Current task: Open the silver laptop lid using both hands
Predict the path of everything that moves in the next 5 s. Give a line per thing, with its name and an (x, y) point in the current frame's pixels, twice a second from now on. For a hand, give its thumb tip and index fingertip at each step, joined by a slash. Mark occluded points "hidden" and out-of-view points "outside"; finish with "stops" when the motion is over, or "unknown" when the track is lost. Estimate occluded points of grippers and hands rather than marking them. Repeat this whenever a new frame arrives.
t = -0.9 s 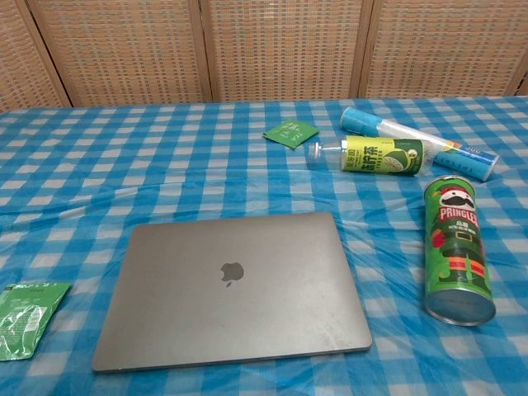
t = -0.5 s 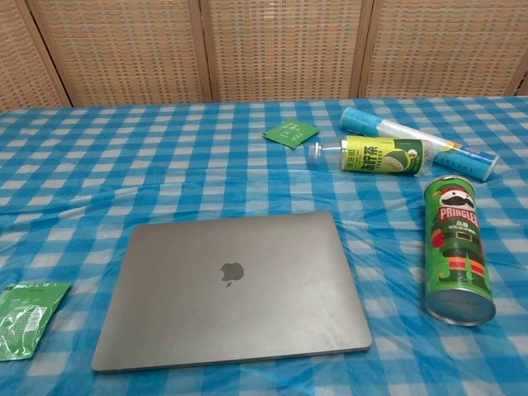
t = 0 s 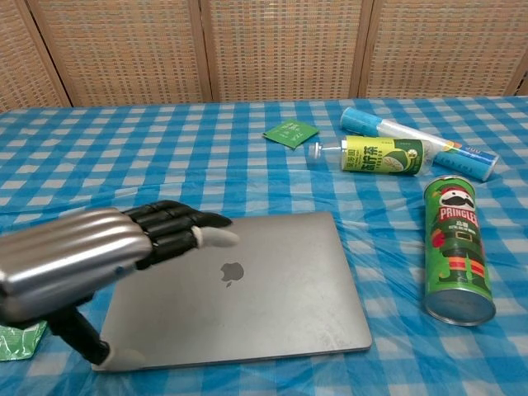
silver laptop: (233, 288) (233, 288) (233, 288) (233, 288) (235, 280) (240, 261) (240, 238) (233, 213) (234, 202) (235, 200) (237, 200)
left robot hand: (142, 360)/(238, 239) (208, 368)/(294, 262) (230, 371)/(310, 269) (233, 371)/(309, 271) (233, 354)/(304, 262) (238, 299)/(300, 229) (236, 230)/(285, 173) (227, 168)/(260, 118) (227, 153)/(248, 131) (228, 149)/(246, 136) (230, 148)/(249, 137)
right robot hand: outside outside outside outside outside outside outside outside outside (508, 205)/(452, 184) (409, 219)/(362, 210)

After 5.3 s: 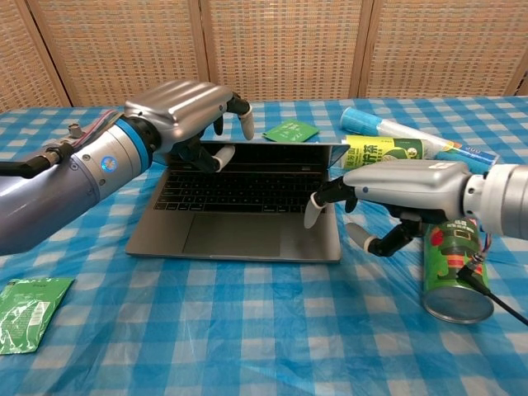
silver laptop: (238, 200) (238, 198) (233, 196) (232, 189) (232, 173) (232, 165) (232, 161) (233, 159) stops
left robot hand: (232, 148)/(250, 137) (231, 144)/(248, 132) (220, 140)/(246, 111) (210, 129)/(238, 81) (188, 97)/(214, 47) (181, 81)/(205, 34) (180, 68)/(203, 24) (182, 64)/(204, 20) (179, 64)/(200, 23) (173, 66)/(192, 27) (175, 62)/(195, 22)
right robot hand: (349, 227)/(308, 226) (327, 237)/(295, 236) (337, 246)/(307, 249) (338, 246)/(313, 252) (338, 247)/(312, 253) (334, 251)/(307, 256) (325, 251)/(301, 258) (321, 247)/(301, 256) stops

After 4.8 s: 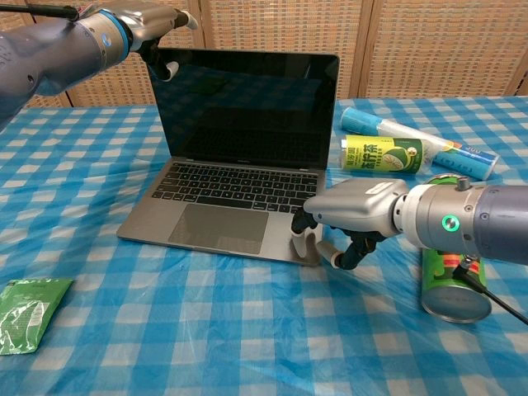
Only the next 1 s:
left robot hand: (176, 65)/(196, 26) (174, 58)/(195, 17) (137, 5)/(161, 0)
right robot hand: (319, 245)/(302, 255) (325, 243)/(307, 252) (321, 177)/(296, 184)

